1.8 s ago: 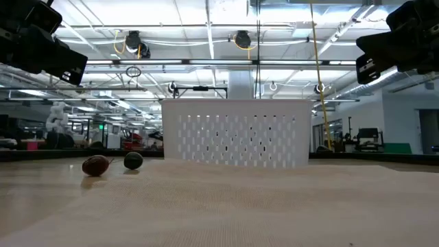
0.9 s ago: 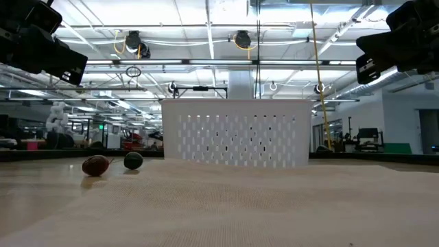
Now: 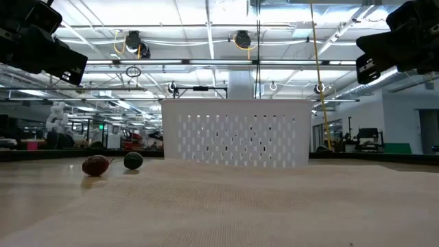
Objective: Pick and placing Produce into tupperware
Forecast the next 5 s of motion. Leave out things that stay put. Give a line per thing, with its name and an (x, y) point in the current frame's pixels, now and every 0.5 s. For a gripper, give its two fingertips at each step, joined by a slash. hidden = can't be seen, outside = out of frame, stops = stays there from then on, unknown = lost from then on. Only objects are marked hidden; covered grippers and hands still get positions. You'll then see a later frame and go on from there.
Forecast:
robot's left gripper: (82, 59)/(82, 59) (82, 59)/(82, 59) (82, 59)/(82, 59) (82, 59)/(82, 59) (83, 58)/(82, 58) (87, 37)/(87, 37) (96, 37)/(96, 37) (114, 70)/(114, 70) (116, 88)/(116, 88) (124, 78)/(124, 78) (143, 31)/(143, 31)

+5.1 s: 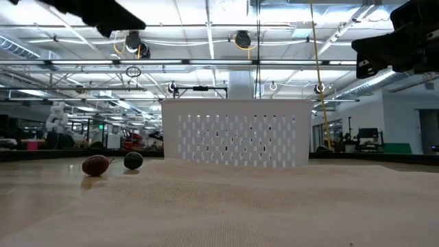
robot's left gripper: (147, 25)/(147, 25) (163, 33)/(163, 33) (160, 55)/(160, 55) (152, 72)/(152, 72) (148, 71)/(148, 71) (151, 68)/(151, 68) (154, 67)/(152, 64) (157, 68)/(145, 52) (150, 108)/(131, 95) (153, 129)/(134, 120) (151, 142)/(133, 137)

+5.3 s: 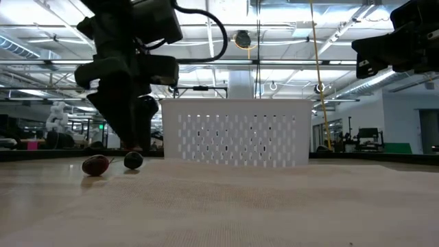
dark green round fruit: (133, 161) (133, 161) (131, 159) (129, 157) (126, 155) (133, 130) (145, 90) (151, 75) (155, 64) (164, 62) (189, 70)
robot's left gripper: (147, 153)/(130, 150) (148, 158)/(130, 160) (142, 164)/(126, 166) (140, 164)/(131, 165) (133, 164)/(127, 164) (140, 126)/(135, 126) (151, 93)/(146, 92) (157, 75)/(153, 74) (160, 67)/(156, 65) (166, 65)/(163, 63) (189, 73)/(186, 71)

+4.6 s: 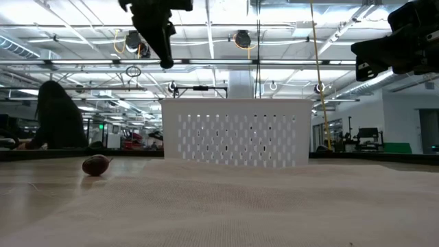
dark green round fruit: (167, 62) (194, 72) (219, 80) (231, 94) (228, 123) (225, 133) (222, 143) (221, 149) (222, 153) (224, 156) (224, 156)
robot's left gripper: (171, 66)/(169, 65) (197, 74)/(194, 71) (225, 86)/(223, 83) (235, 97)/(234, 94) (234, 125)/(233, 124) (225, 145)/(224, 146) (223, 150)/(222, 151) (226, 150)/(224, 151) (226, 150)/(224, 151) (228, 150)/(224, 151) (233, 124)/(230, 123)

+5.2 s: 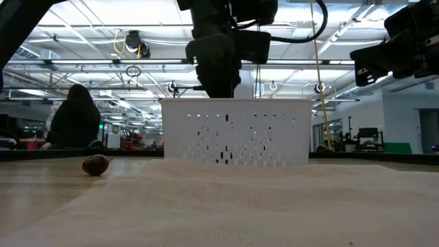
robot's left gripper: (230, 123)/(230, 123) (222, 96)/(222, 96) (211, 53)/(211, 53) (182, 42)/(182, 42) (151, 79)/(151, 79) (138, 54)/(138, 54) (130, 74)/(130, 74) (120, 58)/(120, 58) (120, 64)/(120, 64) (120, 65)/(120, 65) (123, 68)/(123, 68)
robot's right gripper: (350, 60)/(350, 60) (350, 60)/(350, 60) (349, 62)/(349, 62) (349, 61)/(349, 61) (348, 62)/(348, 62) (348, 61)/(348, 61) (348, 61)/(348, 61) (349, 62)/(349, 62) (349, 62)/(349, 62) (342, 65)/(342, 65) (320, 73)/(320, 74)

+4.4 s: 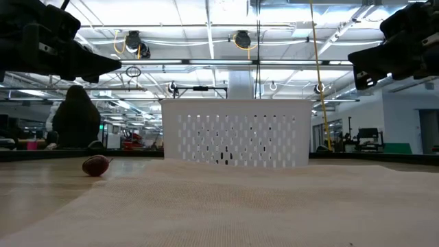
robot's right gripper: (347, 62)/(347, 62) (324, 68)/(324, 68) (291, 64)/(291, 64) (264, 78)/(264, 78) (250, 93)/(250, 93) (243, 113)/(243, 113) (247, 124)/(247, 124) (243, 132)/(242, 133) (242, 140)/(240, 141) (247, 146)/(246, 147) (246, 153)/(246, 153)

